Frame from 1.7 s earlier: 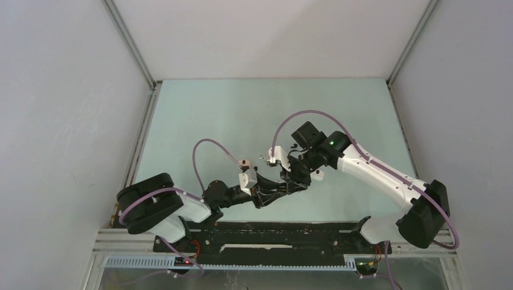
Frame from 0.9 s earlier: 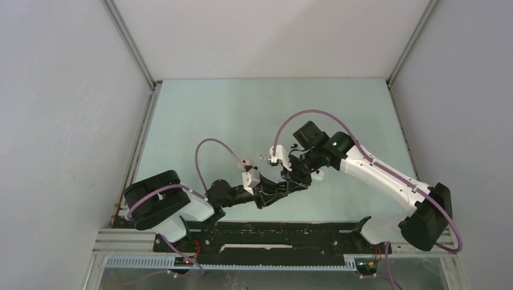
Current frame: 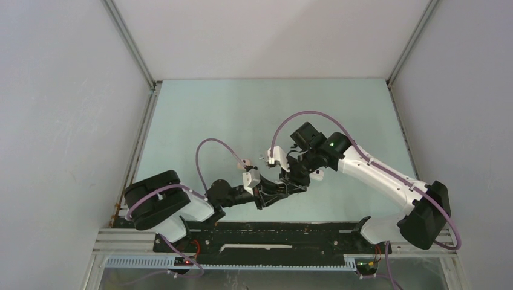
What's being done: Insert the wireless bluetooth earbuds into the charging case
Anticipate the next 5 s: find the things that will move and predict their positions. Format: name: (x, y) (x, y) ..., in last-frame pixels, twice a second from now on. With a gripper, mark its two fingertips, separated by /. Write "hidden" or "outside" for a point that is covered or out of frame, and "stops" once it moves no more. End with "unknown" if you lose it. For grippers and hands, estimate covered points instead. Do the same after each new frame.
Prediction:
black charging case: (285, 188) (284, 189) (276, 187) (264, 182) (267, 183) (267, 184) (267, 184) (268, 184) (270, 182) (271, 180) (272, 178)
robot's left gripper: (287, 190)/(288, 194) (288, 192)/(289, 196) (280, 193)/(281, 197) (266, 185)/(268, 189) (270, 187)/(271, 191) (270, 188)/(271, 192) (271, 187)/(272, 191) (271, 188)/(272, 192) (273, 186)/(274, 190) (276, 184)/(277, 188) (276, 182)/(278, 186)
robot's right gripper: (286, 193)/(286, 185) (285, 186)/(285, 176) (294, 159)/(298, 145) (295, 137)/(299, 135) (293, 136)/(299, 134) (292, 145)/(297, 142) (296, 148)/(300, 146) (299, 147)/(301, 145) (299, 136)/(301, 133) (295, 122)/(297, 118) (297, 120)/(299, 117)

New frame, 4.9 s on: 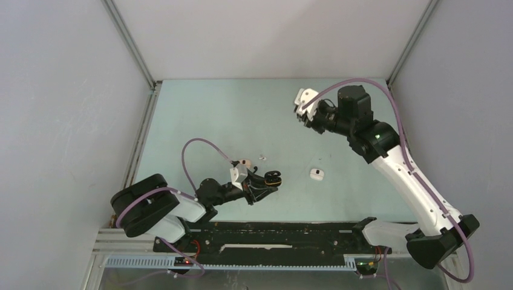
robot's right gripper: (298, 116)/(300, 112) (292, 132)/(293, 128) (282, 158)/(282, 154) (275, 163)/(276, 159) (269, 172)/(270, 168) (269, 174)/(269, 170) stops

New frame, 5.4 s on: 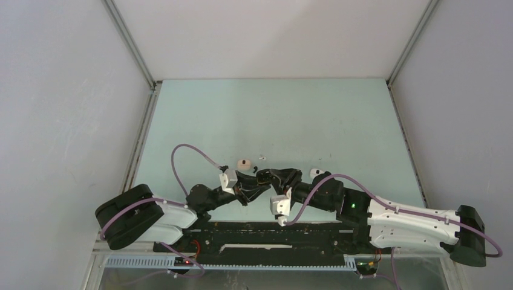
black charging case: (264, 175) (264, 176) (264, 176) (254, 170) (237, 169) (235, 170) (238, 171) stops
robot's left gripper: (269, 180)/(270, 184) (269, 181)/(271, 185) (269, 180)/(271, 184) (263, 177)/(265, 181) (236, 170)/(238, 174) (244, 176)/(247, 179) stops
robot's right gripper: (269, 179)/(269, 172) (270, 186)/(269, 169) (286, 161)/(291, 140) (306, 152)/(311, 146) (261, 161)/(267, 156) (247, 165)/(254, 159) (252, 167)/(259, 161) (254, 168)/(260, 163) stops

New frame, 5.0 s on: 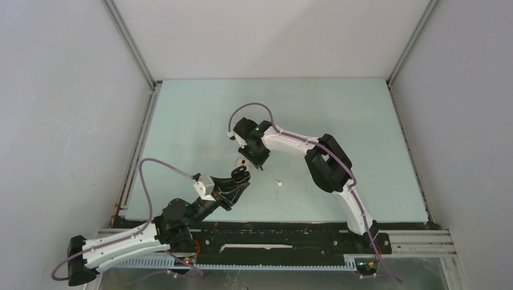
black charging case: (240, 174) (246, 174) (260, 169) (269, 168) (265, 170) (263, 168) stops
black earbud: (261, 168) (277, 147) hidden hidden hidden hidden hidden hidden hidden hidden hidden
robot's left gripper: (246, 178)/(249, 181) (251, 179)/(253, 183) (268, 178)/(270, 181) (274, 171)/(276, 175) (273, 175)/(274, 179) (268, 169)/(270, 173) stops
robot's right gripper: (258, 168)/(260, 165) (271, 155)/(271, 155) (284, 121)/(285, 120) (297, 105)/(298, 105) (266, 150)/(266, 149) (255, 162)/(255, 162) (255, 163)/(255, 162) (253, 166)/(253, 166) stops

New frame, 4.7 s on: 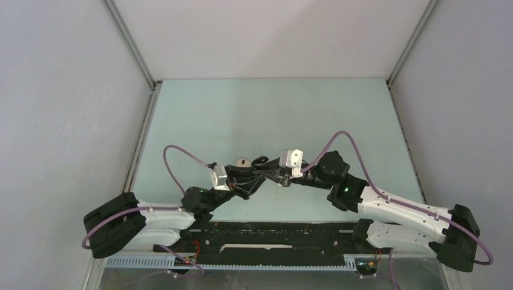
black charging case: (261, 165) (261, 165) (261, 166) (262, 166) (262, 167) (263, 167) (263, 168) (264, 168) (265, 171) (268, 172) (276, 177)
robot's left gripper: (267, 168)/(269, 172) (268, 169)/(270, 173) (268, 169)/(270, 173) (268, 170)/(270, 174) (269, 170)/(270, 174) (269, 171)/(271, 175) (269, 171)/(271, 175) (270, 172)/(272, 176) (271, 175)/(273, 179) (273, 176)/(274, 180) (282, 180)/(284, 185)
robot's right gripper: (253, 168)/(253, 167) (253, 170)/(254, 166) (254, 171)/(255, 166) (255, 174)/(256, 167) (255, 173)/(256, 165) (254, 174)/(255, 163) (256, 173)/(258, 157) (257, 174)/(258, 158) (262, 180)/(262, 165) (270, 179)/(271, 152) (316, 149)/(327, 133)

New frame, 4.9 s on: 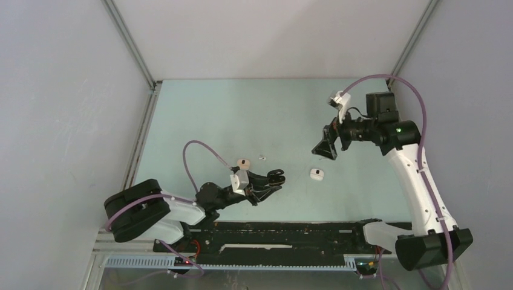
black charging case: (276, 177) (280, 176) (287, 183) (291, 184) (290, 179) (295, 165) (294, 161) (291, 162) stops
white charging case: (317, 174) hidden hidden (317, 174) (317, 174) (317, 174) (317, 174) (317, 174) (312, 173) (306, 172) (305, 171)
robot's left gripper: (280, 181)/(281, 185) (284, 183)/(285, 187) (290, 189)/(291, 193) (291, 189)/(293, 193) (289, 185)/(291, 189) (296, 167)/(300, 168) (294, 170)/(299, 170) (272, 172)/(281, 172) (255, 165)/(264, 168) (261, 168)/(268, 172) (262, 167)/(270, 172)
robot's right gripper: (312, 151)/(323, 133) (303, 181)/(305, 162) (295, 191)/(296, 169) (298, 201)/(295, 177) (304, 200)/(301, 176) (321, 152)/(340, 141) (324, 151)/(343, 141) (316, 164)/(332, 150) (324, 173)/(335, 161) (323, 170)/(332, 160) (313, 161)/(321, 152)

